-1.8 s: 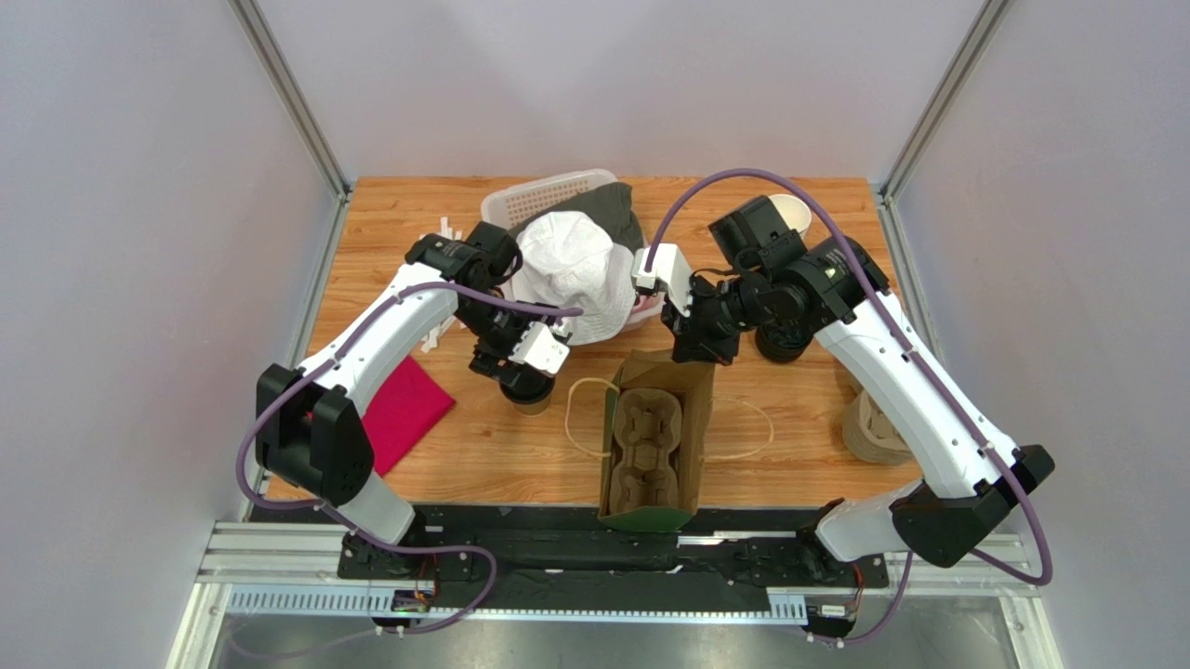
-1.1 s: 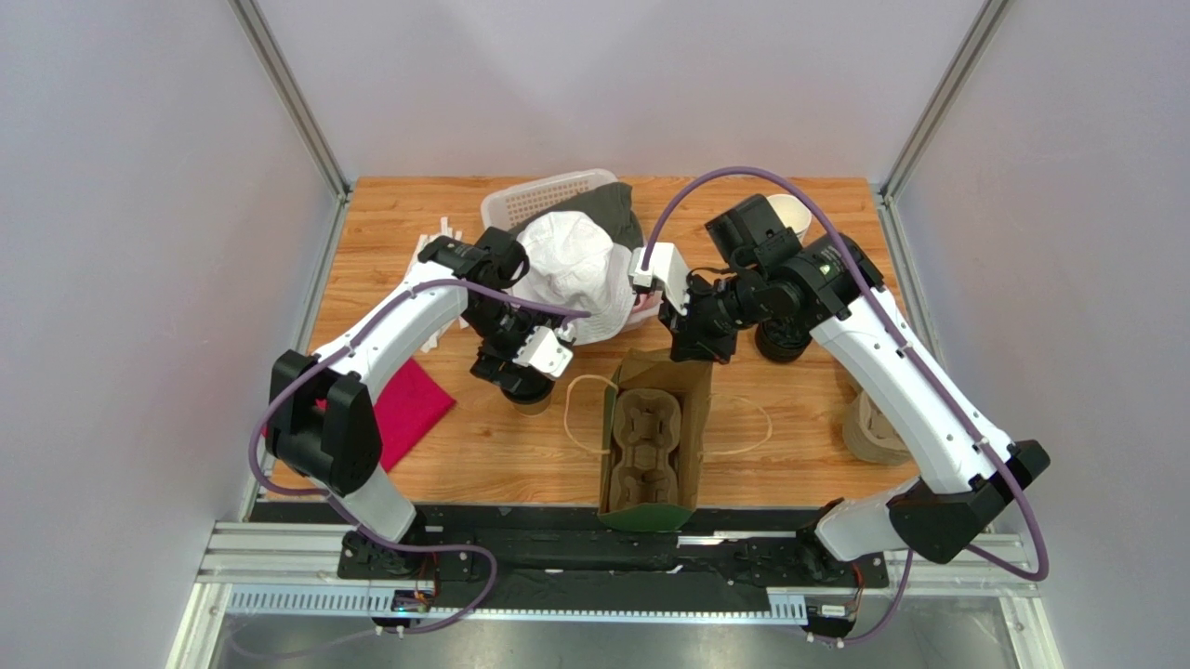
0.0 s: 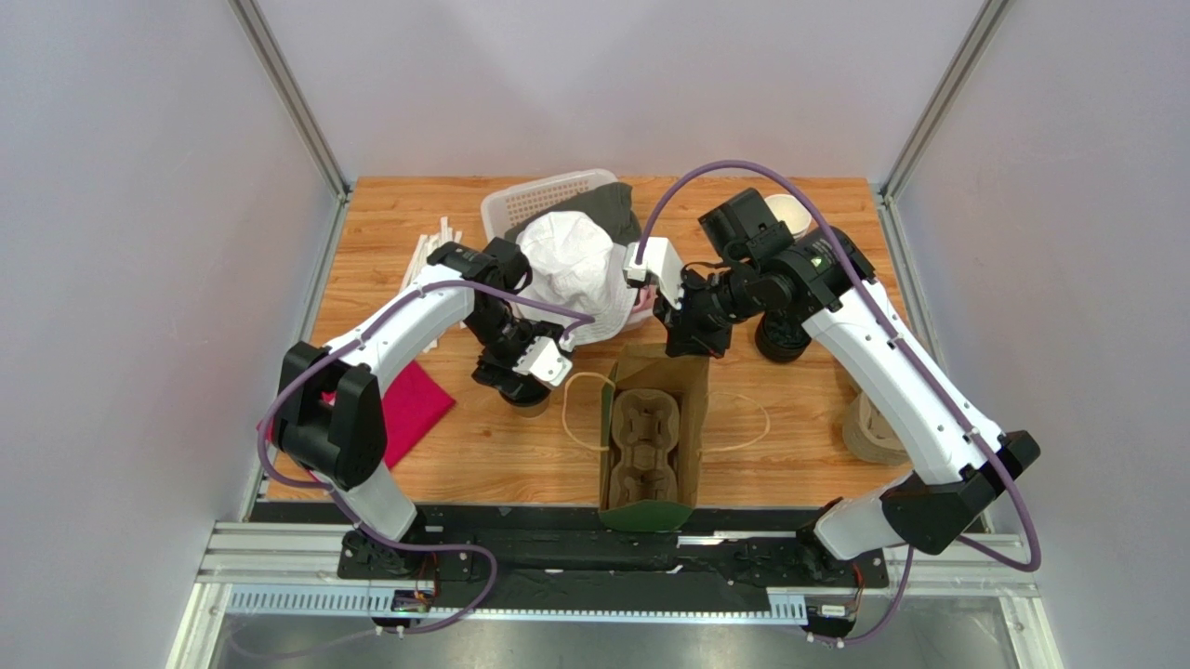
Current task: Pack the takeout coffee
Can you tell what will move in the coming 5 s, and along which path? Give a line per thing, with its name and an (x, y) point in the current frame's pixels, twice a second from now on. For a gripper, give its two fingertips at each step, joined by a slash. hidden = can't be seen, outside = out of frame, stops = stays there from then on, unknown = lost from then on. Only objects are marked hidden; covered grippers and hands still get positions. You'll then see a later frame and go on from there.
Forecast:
green paper bag: (653, 439) (653, 439) (654, 437) (652, 430) (644, 428) (633, 431) (634, 435) (634, 435) (634, 435) (631, 435) (621, 434)
coffee cup with black lid: (528, 390) (528, 390) (517, 365) (519, 297) hidden hidden hidden hidden hidden hidden hidden
brown pulp cup carrier: (645, 448) (645, 448) (647, 446) (646, 440) (638, 439) hidden (636, 439) (636, 439) (636, 439) (633, 437) (624, 436)
robot's left gripper: (541, 364)/(515, 398) (540, 366)/(516, 399) (523, 335)/(505, 379) (513, 245)/(522, 310) (656, 335)/(639, 400) (636, 398)/(616, 447) (619, 385)/(605, 436) (624, 394)/(608, 445) (622, 389)/(610, 440) (620, 391)/(608, 442) (609, 395)/(596, 446)
robot's right gripper: (669, 352)/(669, 352) (669, 352)/(669, 352) (673, 349)/(673, 349) (682, 345)/(682, 345) (677, 340)/(677, 340) (674, 348)/(674, 348) (702, 402)/(702, 401) (696, 404)/(708, 367) (703, 447)/(704, 421) (675, 504)/(663, 455) (662, 488)/(662, 488)

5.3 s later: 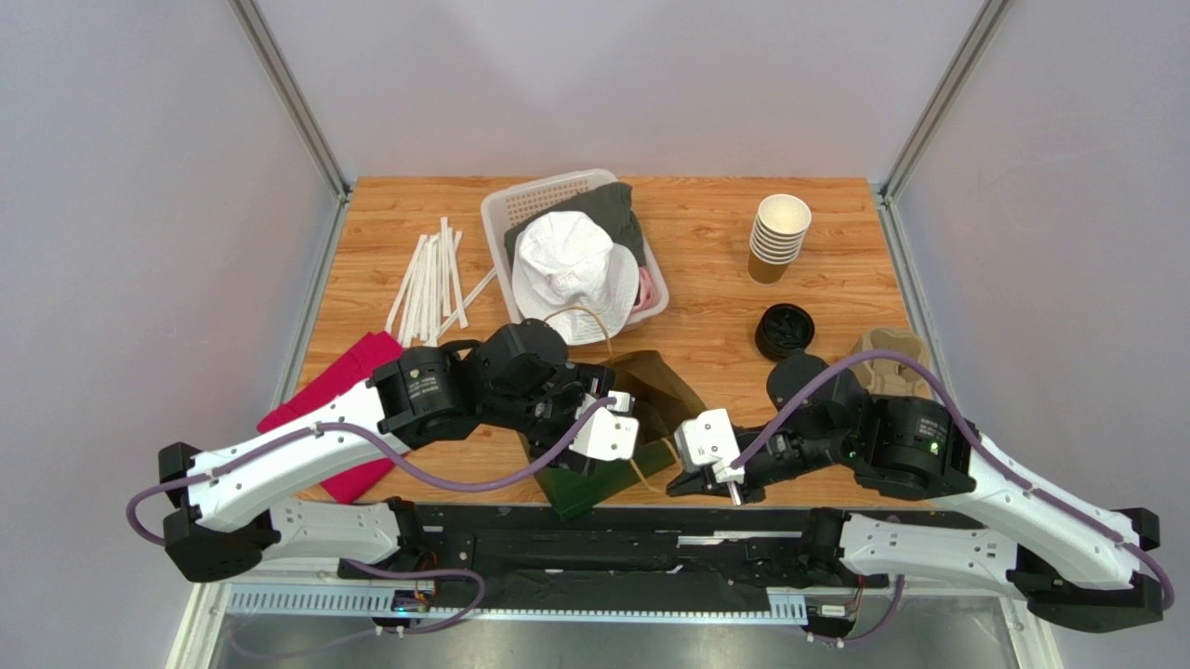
green paper bag: (614, 433) (613, 433) (615, 438) (614, 446) (610, 452) (602, 452) (593, 448) (588, 440) (585, 439) (581, 443) (577, 451)
brown pulp cup carrier: (617, 435) hidden (619, 446) (618, 451) (616, 459) (610, 457) (602, 452) (599, 448) hidden hidden hidden
robot's left gripper: (603, 394)/(592, 446) (607, 380)/(606, 430) (607, 403)/(600, 452) (609, 424)/(592, 472) (605, 426)/(587, 474) (594, 421)/(577, 470) (574, 417)/(562, 463) (568, 401)/(559, 446) (560, 400)/(548, 444) stops
robot's right gripper: (668, 493)/(668, 493) (664, 518)/(664, 518) (666, 417)/(670, 357) (642, 360)/(662, 302) (634, 427)/(637, 383) (641, 385)/(641, 385) (644, 405)/(644, 405) (635, 398)/(635, 398) (632, 395)/(632, 395) (629, 405)/(629, 405) (630, 415)/(630, 415)

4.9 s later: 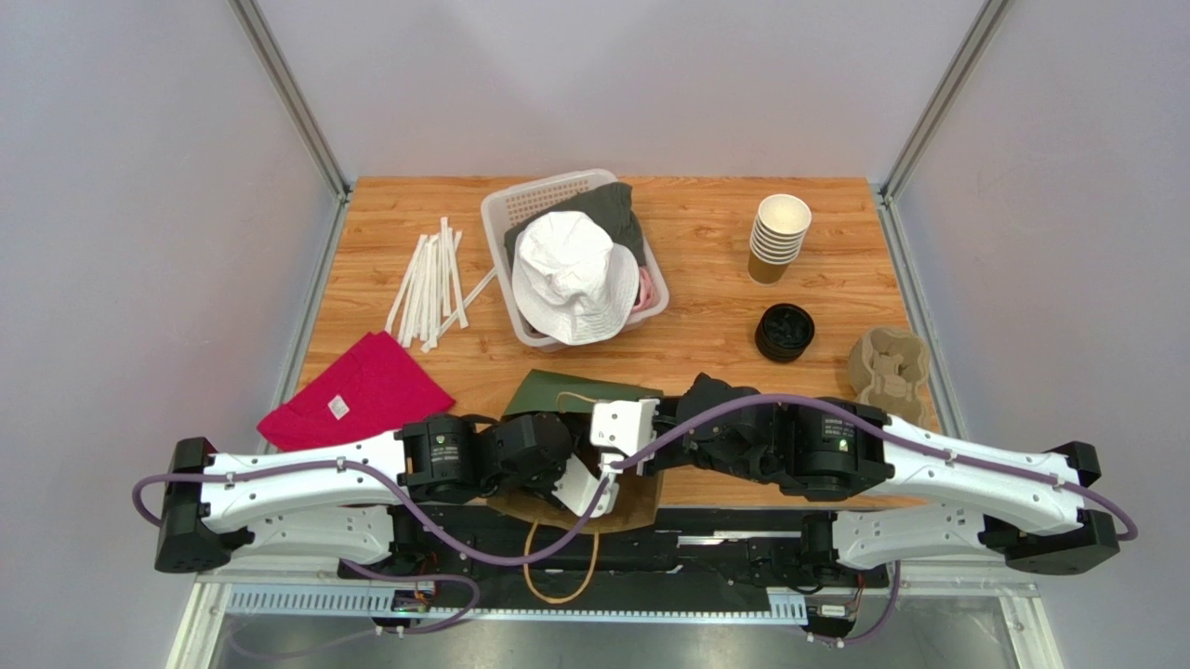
green paper bag: (576, 450) (580, 455) (589, 447) (598, 434) (602, 432) (597, 439) (597, 441) (595, 446) (598, 442) (605, 433) (617, 423)
brown pulp cup carrier: hidden (599, 450) (604, 446) (606, 441) (608, 439) (606, 443) (606, 446) (606, 449) (608, 450) (614, 447) (622, 441)
robot's left gripper: (559, 407)/(546, 449) (563, 415)/(550, 457) (568, 410)/(554, 453) (573, 406)/(558, 448) (574, 403)/(558, 449) (578, 405)/(557, 458) (584, 400)/(561, 456) (592, 391)/(569, 451) (585, 350)/(574, 413) (487, 231)/(526, 280) (444, 284)/(468, 281)
robot's right gripper: (630, 414)/(630, 414) (638, 412)/(638, 412) (640, 407)/(640, 407) (642, 399)/(642, 399) (643, 398)/(643, 398) (643, 397)/(643, 397) (643, 395)/(643, 395) (643, 394)/(643, 394) (646, 391)/(646, 391) (654, 386)/(654, 386) (665, 372)/(665, 372)

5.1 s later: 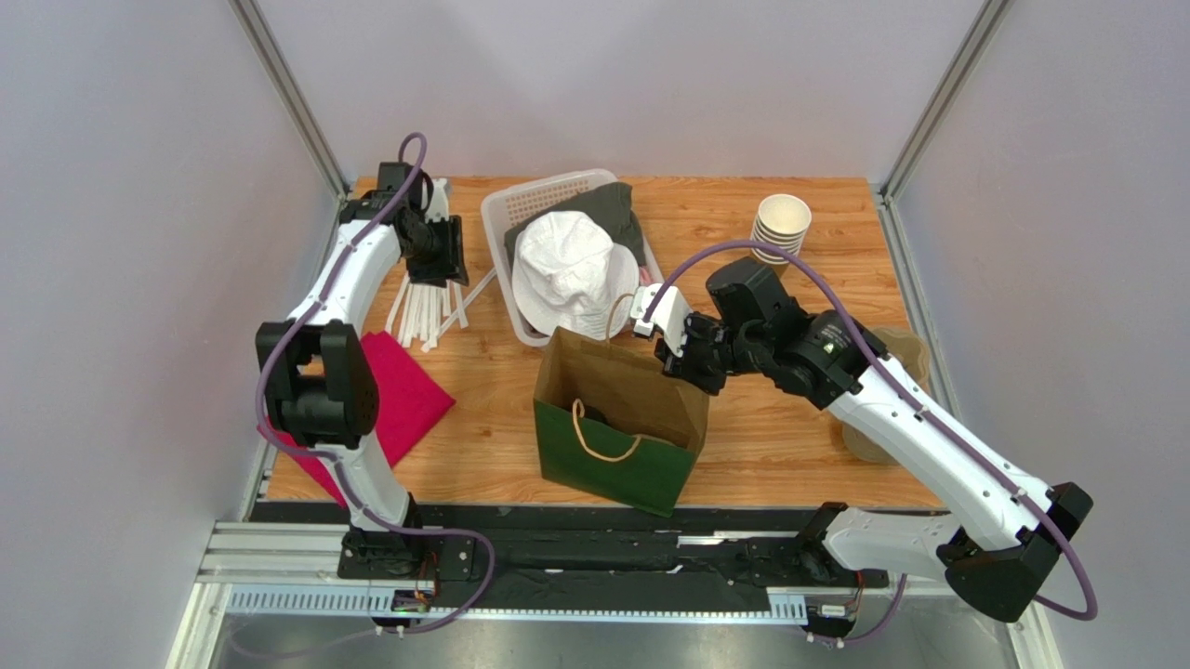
white wrapped straw: (461, 307) (461, 307) (460, 307) (457, 309) (463, 312) (470, 282) (465, 244) (471, 218) (520, 216) (542, 217) (552, 255)
robot's left gripper: (448, 284)/(468, 282) (470, 276)/(486, 277) (462, 285)/(481, 287) (463, 290)/(469, 291) (467, 292)/(467, 292) (474, 255)/(474, 255) (465, 227)/(465, 227) (474, 203)/(474, 203) (533, 197)/(533, 197) (539, 199)/(539, 199) (550, 235)/(550, 235)
robot's right gripper: (666, 371)/(666, 371) (666, 370)/(666, 370) (665, 364)/(665, 364) (664, 361)/(664, 361) (664, 362)/(664, 362) (662, 361)/(662, 361) (658, 368)/(663, 351) (652, 368)/(666, 318) (668, 270)/(697, 213) (588, 190)/(614, 146) (541, 192)/(545, 185)

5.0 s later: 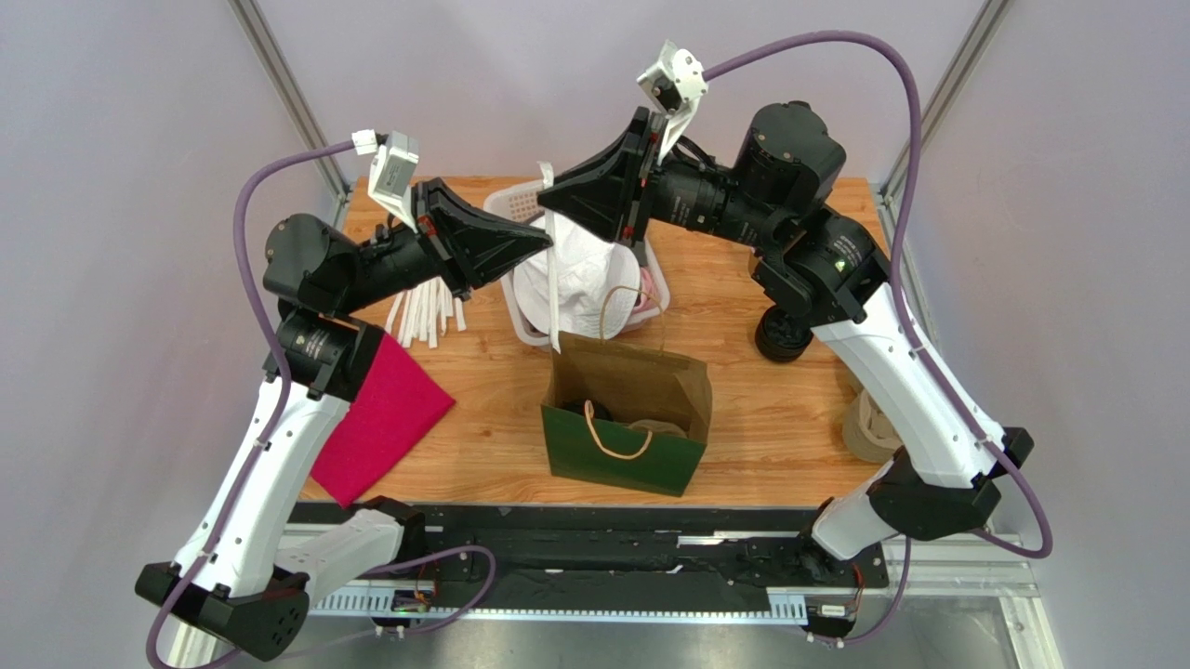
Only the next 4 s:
green paper bag: (627, 414) (627, 414) (627, 414) (627, 414) (627, 414) (640, 419) (651, 422) stops
white wrapped straw: (552, 256) (586, 258) (623, 267) (646, 295) (654, 352) (649, 397) (634, 422) (625, 433) (625, 433)
robot's left gripper: (550, 235)/(550, 235) (535, 234)/(551, 264) (509, 254)/(535, 293) (480, 259)/(513, 290) (469, 268)/(506, 293) (469, 274)/(506, 296) (470, 277)/(508, 299) (472, 285)/(509, 305) (444, 288)/(488, 311)
robot's right gripper: (541, 192)/(545, 185) (571, 198)/(571, 198) (615, 208)/(615, 208) (637, 248)/(637, 248) (623, 297)/(623, 297) (624, 381)/(624, 381) (620, 403)/(623, 382) (626, 351)/(652, 289) (759, 323)/(820, 291)

